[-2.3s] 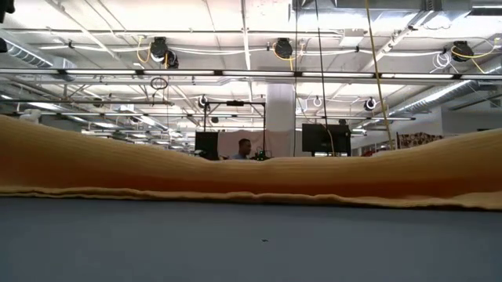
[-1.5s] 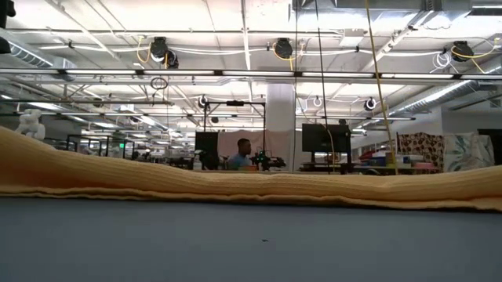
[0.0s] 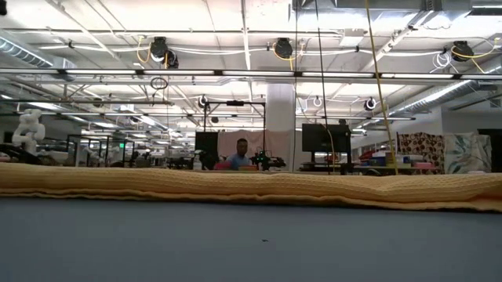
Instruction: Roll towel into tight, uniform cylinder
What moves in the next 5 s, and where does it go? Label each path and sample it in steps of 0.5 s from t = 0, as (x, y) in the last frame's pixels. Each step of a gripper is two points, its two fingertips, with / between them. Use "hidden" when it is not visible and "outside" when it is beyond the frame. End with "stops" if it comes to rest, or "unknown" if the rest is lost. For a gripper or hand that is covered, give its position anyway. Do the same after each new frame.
yellow towel with white tag: (251, 187) (251, 188) (251, 188) (251, 189) (251, 189) (252, 189) (252, 190) (257, 191) (268, 191) (282, 193) (285, 193)
robot's left gripper: outside (72, 97)/(62, 93) (55, 179)/(54, 179) (68, 124)/(68, 124) (184, 71)/(184, 71) (192, 209)/(192, 208) (158, 166)/(158, 166) (63, 172)/(62, 172) (96, 185)/(96, 185) (138, 151)/(138, 151) (73, 165)/(74, 165)
robot's right gripper: outside (474, 66)/(469, 68) (442, 201)/(442, 201) (432, 138)/(432, 138) (335, 105)/(335, 105) (304, 203)/(304, 203) (302, 142)/(302, 142) (378, 156)/(378, 156) (408, 209)/(408, 209) (351, 147)/(351, 147) (217, 99)/(217, 99)

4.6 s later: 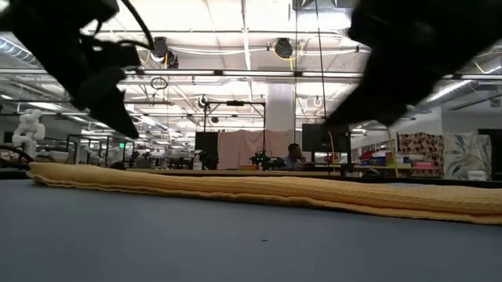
yellow towel with white tag: (282, 193) (285, 193) (292, 193) (299, 193) (306, 193) (328, 193) (350, 193) (372, 193) stops
robot's left gripper: (138, 140)/(138, 140) (70, 178)/(71, 179) (116, 168)/(116, 168) (137, 121)/(137, 121) (134, 91)/(134, 90) (143, 87)/(143, 87) (141, 100)/(141, 100) (141, 100)/(141, 100) (162, 104)/(163, 103) (174, 116)/(178, 115) (180, 143)/(195, 137)
robot's right gripper: (315, 125)/(315, 125) (204, 108)/(204, 108) (186, 144)/(186, 144) (185, 137)/(185, 137) (170, 161)/(170, 161) (203, 191)/(203, 191) (249, 191)/(249, 191) (260, 133)/(260, 133) (349, 116)/(349, 116) (348, 112)/(348, 112) (289, 117)/(289, 117)

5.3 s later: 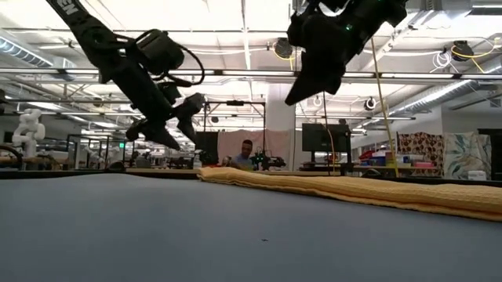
robot's left gripper: (182, 146)/(198, 140) (179, 158)/(203, 145) (196, 172)/(218, 161) (197, 179)/(216, 171) (203, 178)/(213, 173) (209, 174)/(209, 174) (217, 163)/(217, 163) (200, 172)/(208, 170) (197, 174)/(212, 169) (185, 170)/(200, 168) (193, 176)/(208, 172)
robot's right gripper: (285, 103)/(285, 103) (284, 101)/(284, 101) (288, 106)/(288, 106) (283, 140)/(283, 140) (276, 134)/(276, 134) (278, 137)/(278, 137) (284, 140)/(284, 140) stops

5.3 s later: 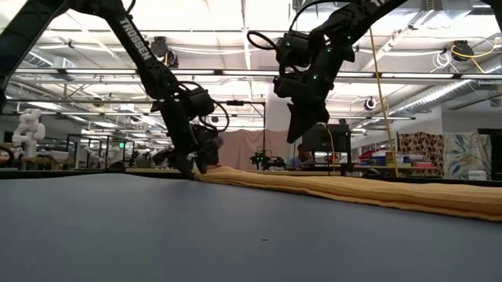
yellow towel with white tag: (372, 193) (373, 193) (364, 190) (366, 187) (368, 186) (372, 187) (377, 189) (378, 191) (367, 190) (367, 190) (349, 189)
robot's left gripper: (191, 180)/(204, 178) (201, 177)/(202, 176) (211, 151)/(212, 151) (214, 138)/(215, 138) (227, 135)/(228, 135) (228, 135)/(228, 135) (217, 139)/(226, 141) (221, 167)/(231, 164) (227, 170)/(234, 172) (229, 147)/(233, 147) (261, 164)/(261, 166)
robot's right gripper: (287, 142)/(287, 142) (288, 142)/(288, 142) (281, 139)/(281, 139) (303, 154)/(303, 154) (355, 163)/(355, 163) (396, 210)/(396, 210) (383, 210)/(383, 210) (376, 206)/(376, 206) (362, 194)/(362, 194) (365, 147)/(365, 147) (366, 210)/(366, 210)

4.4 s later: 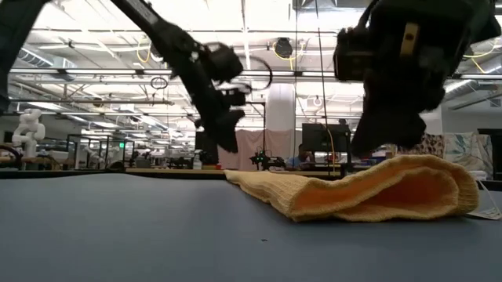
yellow towel with white tag: (367, 190) (366, 190) (281, 189) (308, 191) (314, 191) (314, 191) (318, 154) (319, 125) (304, 122) (300, 121) (296, 119)
robot's left gripper: (229, 153)/(235, 154) (258, 161)/(256, 162) (251, 187)/(252, 190) (249, 101)/(242, 95) (217, 76)/(171, 59) (279, 156)/(264, 190) (283, 187)/(283, 189) (294, 70)/(295, 69) (297, 73)/(297, 73) stops
robot's right gripper: (352, 153)/(352, 153) (380, 201)/(380, 201) (333, 207)/(333, 207) (385, 118)/(385, 118) (408, 119)/(408, 119) (395, 104)/(395, 104) (420, 125)/(420, 125) (398, 156)/(398, 156) (332, 148)/(332, 148) (404, 109)/(404, 109) (303, 152)/(303, 152)

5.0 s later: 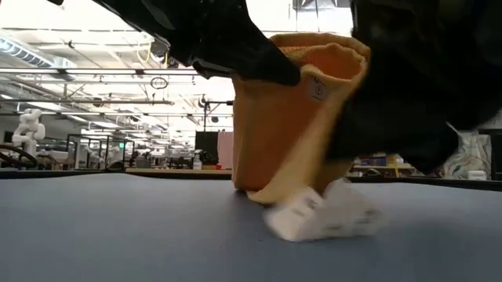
yellow towel with white tag: (296, 119) (287, 136) (316, 165) (338, 188) (339, 195) (340, 203) (341, 211) (341, 211) (341, 211) (341, 209) (333, 201)
robot's left gripper: (297, 76)/(298, 76) (283, 112)/(283, 111) (306, 90)/(307, 88) (315, 160)/(324, 140) (243, 84)/(221, 45) (263, 218)/(264, 225) (246, 113)/(240, 106) (218, 104)/(171, 125) (227, 93)/(178, 136) (244, 123)/(192, 178) (256, 158)/(207, 208)
robot's right gripper: (303, 152)/(303, 152) (312, 158)/(312, 158) (428, 214)/(428, 214) outside (421, 111)/(421, 111) (323, 208)/(323, 208) (330, 79)/(330, 79) outside outside/(452, 186) (491, 237)/(414, 181) (446, 257)/(379, 203)

